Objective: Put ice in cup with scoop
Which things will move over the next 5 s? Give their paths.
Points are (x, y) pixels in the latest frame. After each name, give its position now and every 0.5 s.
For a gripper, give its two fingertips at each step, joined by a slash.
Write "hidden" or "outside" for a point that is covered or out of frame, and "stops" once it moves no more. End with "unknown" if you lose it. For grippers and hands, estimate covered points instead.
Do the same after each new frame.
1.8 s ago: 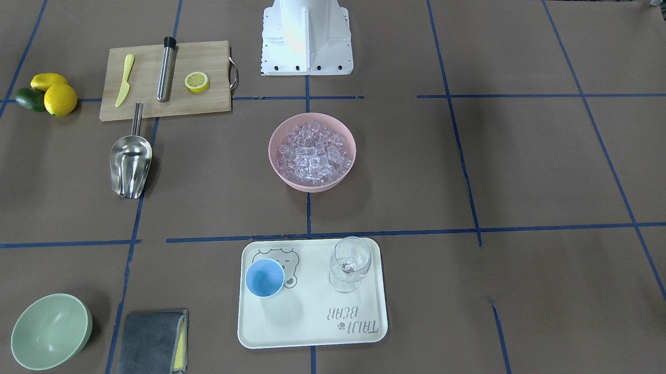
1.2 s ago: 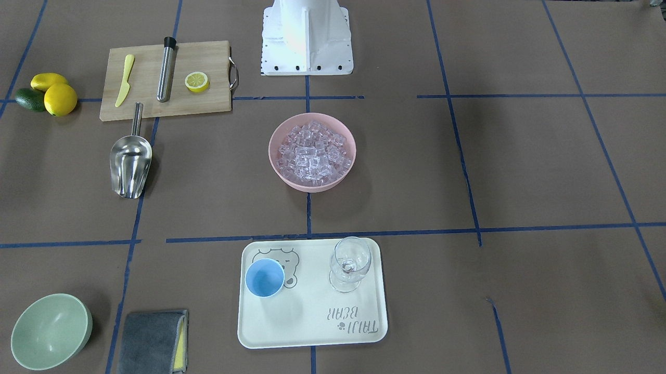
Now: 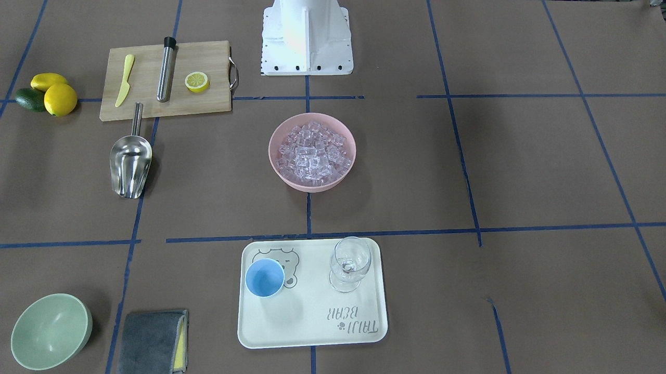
robot's left gripper: outside outside/(665, 157) outside/(626, 162) (552, 191)/(521, 157) (444, 180)/(430, 145) (384, 176)/(377, 144) (363, 180)/(357, 150) (360, 180)/(354, 151) (353, 176)/(347, 146) stops
robot's right gripper: outside outside outside outside outside outside outside (45, 122)/outside (88, 122)/(45, 131) (118, 118)/(78, 123) (153, 121)/(116, 120)

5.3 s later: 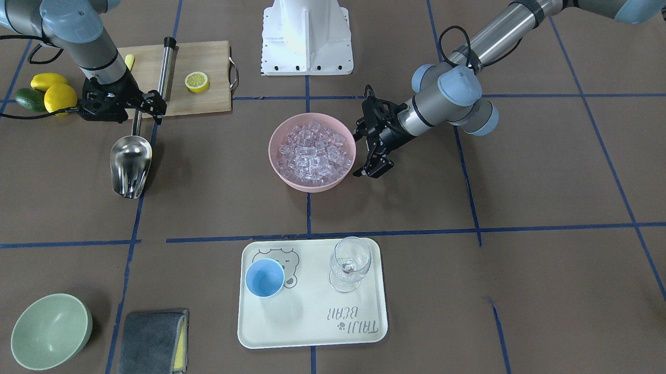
metal scoop: (131, 159) (131, 159) (130, 159) (133, 158) (146, 155) (167, 147) (193, 137) (226, 119) (255, 105) (266, 105) (273, 110)
robot's right gripper: (158, 122)/(123, 121) (156, 124)/(124, 123) (153, 124)/(123, 123) (143, 124)/(135, 124) (147, 123)/(138, 124) (151, 121)/(143, 124) (176, 106)/(168, 110) (212, 86)/(205, 90) (220, 71)/(214, 76) (227, 71)/(221, 77) (236, 71)/(230, 77)

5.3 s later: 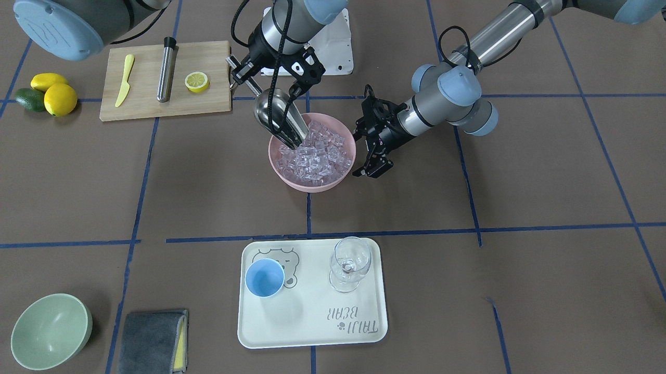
metal scoop: (276, 113) (281, 118) (286, 123) (292, 131) (299, 139) (301, 139) (295, 144) (283, 163) (270, 181) (252, 201) (226, 222)
portion of clear ice cubes: (312, 153) (312, 153) (313, 153) (318, 157) (325, 160) (325, 157) (314, 160) (299, 177) (283, 194) (264, 214) (242, 239)
robot's right gripper: (243, 75)/(237, 80) (249, 81)/(243, 86) (256, 91)/(250, 96) (262, 101)/(257, 106) (266, 113)/(261, 118) (267, 123)/(262, 128) (261, 108)/(255, 113) (246, 106)/(240, 111) (231, 128)/(223, 133) (222, 161)/(213, 165) (181, 189)/(172, 195)

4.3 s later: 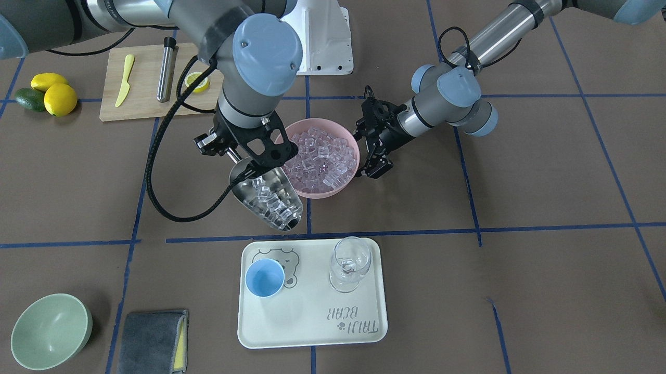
metal scoop: (263, 192) (237, 213) (211, 234) (196, 239) (194, 232) (194, 232) (194, 231) (186, 230) (167, 220) (125, 188) (86, 156)
portion of clear ice cubes: (274, 204) (252, 229) (229, 254) (225, 262) (238, 261) (251, 270) (263, 278) (268, 282) stops
robot's right gripper: (229, 146)/(220, 150) (199, 179)/(190, 185) (165, 198)/(156, 204) (151, 193)/(142, 201) (146, 185)/(137, 193) (146, 184)/(137, 193) (146, 184)/(138, 192) (148, 183)/(139, 190) (131, 167)/(121, 173) (104, 122)/(92, 124) (94, 116)/(84, 117)

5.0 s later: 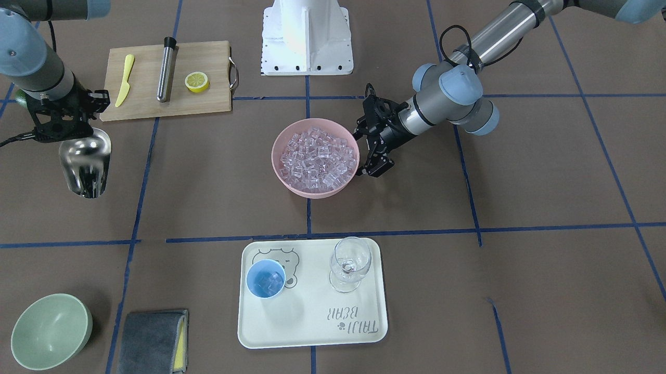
metal scoop: (85, 156) (102, 155) (114, 156) (117, 160) (120, 164) stops
robot's left gripper: (354, 175)/(347, 145) (352, 173)/(345, 143) (353, 173)/(346, 143) (354, 173)/(347, 143) (354, 173)/(347, 143) (354, 173)/(347, 143) (354, 173)/(347, 143) (354, 173)/(347, 142) (354, 172)/(347, 141) (358, 174)/(350, 143) (390, 192)/(377, 161)
robot's right gripper: (93, 116)/(83, 117) (113, 120)/(104, 121) (129, 123)/(120, 124) (133, 128)/(124, 129) (131, 130)/(123, 131) (131, 131)/(121, 132) (141, 131)/(108, 132) (132, 133)/(91, 135) (94, 131)/(47, 137) outside outside

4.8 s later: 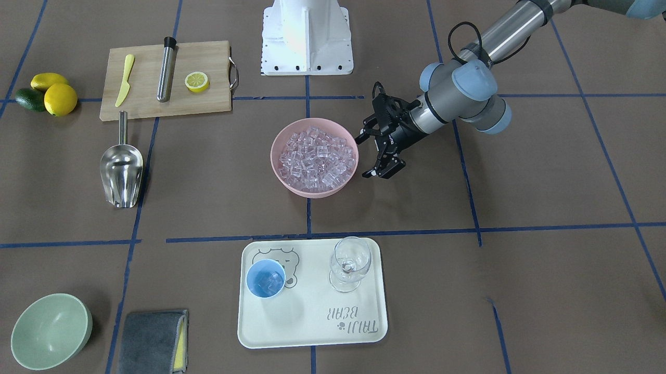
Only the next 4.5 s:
robot's left gripper: (373, 183)/(363, 152) (447, 217)/(425, 186) (575, 236)/(536, 207) outside/(665, 197) outside outside outside stops

